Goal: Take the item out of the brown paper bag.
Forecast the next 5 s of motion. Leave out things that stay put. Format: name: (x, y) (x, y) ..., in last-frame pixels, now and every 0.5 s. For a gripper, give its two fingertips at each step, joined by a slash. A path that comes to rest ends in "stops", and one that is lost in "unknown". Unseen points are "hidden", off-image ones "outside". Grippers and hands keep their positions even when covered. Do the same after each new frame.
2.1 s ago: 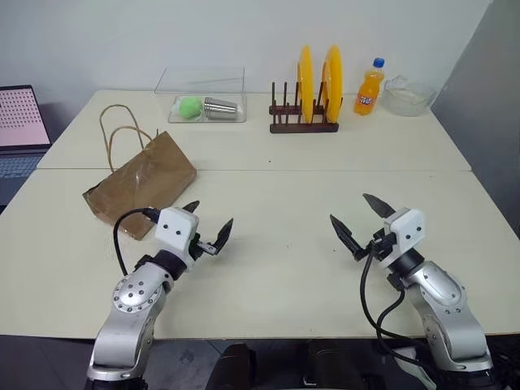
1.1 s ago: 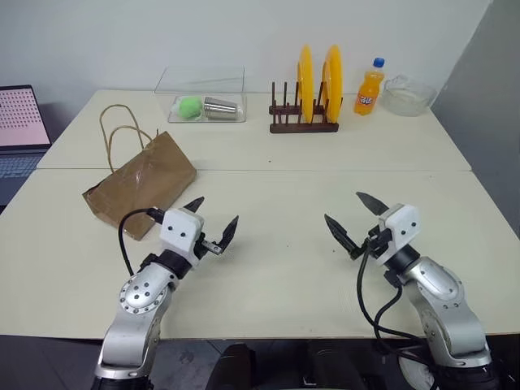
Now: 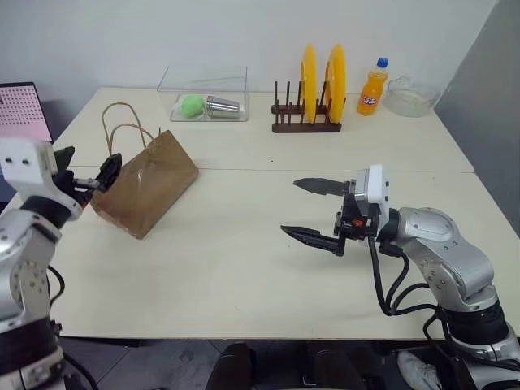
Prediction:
brown paper bag: (142, 182) (141, 182) (148, 177) (182, 165) (252, 161) (275, 167) (274, 171) (273, 174) (271, 176) (267, 177) (267, 179)
left gripper: (74, 147)/(120, 154) (98, 123)/(130, 132) (131, 106)/(143, 113) (177, 82)/(180, 86) (256, 79)/(259, 83) (289, 93)/(292, 97) (285, 98)/(290, 114) (280, 102)/(288, 131) (254, 123)/(262, 157) (213, 162)/(235, 191) (208, 194)/(240, 220)
right gripper: (293, 183)/(280, 226) (295, 183)/(282, 228) (302, 186)/(288, 231) (316, 196)/(302, 239) (339, 211)/(318, 249) (363, 210)/(332, 243) (358, 206)/(327, 240) (354, 202)/(322, 236) (347, 189)/(316, 224) (335, 146)/(318, 168) (317, 127)/(316, 132)

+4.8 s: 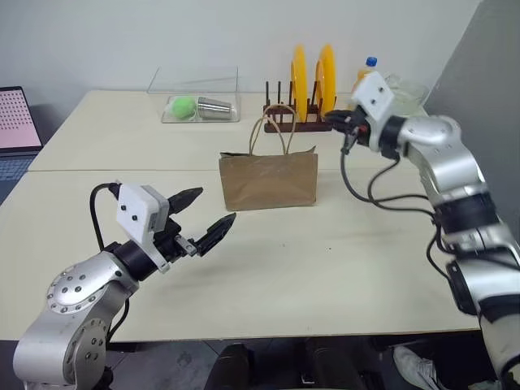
brown paper bag: (267, 177) (267, 181) (272, 207) (279, 231) (279, 229) (279, 228) (279, 228) (279, 228) (279, 228) (281, 219) (281, 209)
left gripper: (203, 188)/(236, 213) (215, 203)/(246, 231) (210, 229)/(232, 264) (208, 235)/(219, 276) (259, 223)/(255, 270) (275, 235)/(263, 279) (286, 248)/(269, 286) (291, 266)/(277, 292) (292, 284)/(287, 292) (298, 244)/(296, 248) (300, 218)/(299, 222)
right gripper: (325, 115)/(323, 119) (306, 146)/(305, 150) (294, 174)/(294, 178) (297, 193)/(296, 198) (309, 231)/(306, 248) (324, 247)/(313, 284) (331, 260)/(318, 304) (336, 264)/(321, 308) (336, 266)/(321, 311) (323, 264)/(315, 313) (296, 261)/(297, 306)

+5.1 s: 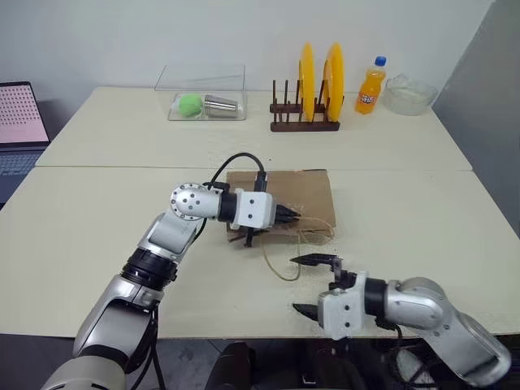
brown paper bag: (281, 207) (284, 204) (290, 201) (282, 204) (282, 206) (284, 203) (284, 203) (284, 206) (285, 202) (282, 200) (276, 201)
cola bottle with red cap: hidden hidden hidden (284, 209) (284, 209) (284, 209) (284, 209) (284, 209) (284, 207) (280, 204) (268, 203)
left gripper: (301, 214)/(299, 219) (299, 199)/(299, 203) (300, 175)/(300, 178) (293, 139)/(293, 143) (292, 152)/(292, 155) (297, 149)/(297, 152) (298, 145)/(298, 149) (301, 144)/(301, 147) (302, 142)/(302, 146) (299, 142)/(299, 145) (294, 142)/(294, 145)
right gripper: (290, 260)/(292, 305) (290, 265)/(292, 288) (290, 270)/(292, 275) (291, 279)/(292, 283) (320, 264)/(318, 284) (258, 205)/(258, 223) (266, 203)/(263, 226) (270, 197)/(267, 222) (273, 195)/(271, 220) (273, 190)/(272, 219) (272, 185)/(271, 221)

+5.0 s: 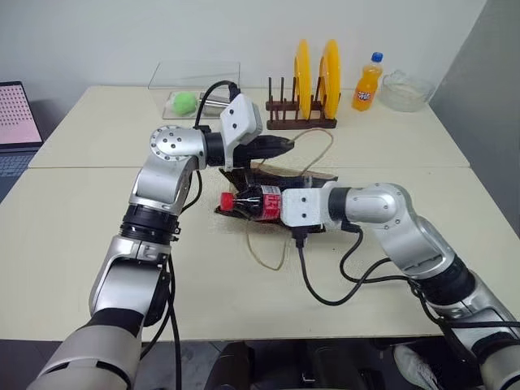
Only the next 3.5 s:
brown paper bag: (276, 201) (271, 197) (275, 197) (275, 197) (275, 197) (280, 193) (278, 180) (280, 180)
cola bottle with red cap: (268, 203) (281, 192) (393, 124) (370, 200) (367, 204) (372, 207) stops
left gripper: (294, 142)/(294, 145) (293, 143)/(293, 146) (283, 149)/(283, 152) (288, 150)/(288, 154) (288, 149)/(288, 152) (291, 134)/(292, 137) (266, 107)/(280, 137) (211, 143)/(240, 164)
right gripper: (272, 185)/(271, 221) (282, 167)/(284, 214) (396, 102)/(379, 146) (369, 186)/(365, 211) (373, 188)/(372, 219) (372, 177)/(344, 219) (361, 178)/(326, 211) (371, 175)/(332, 204)

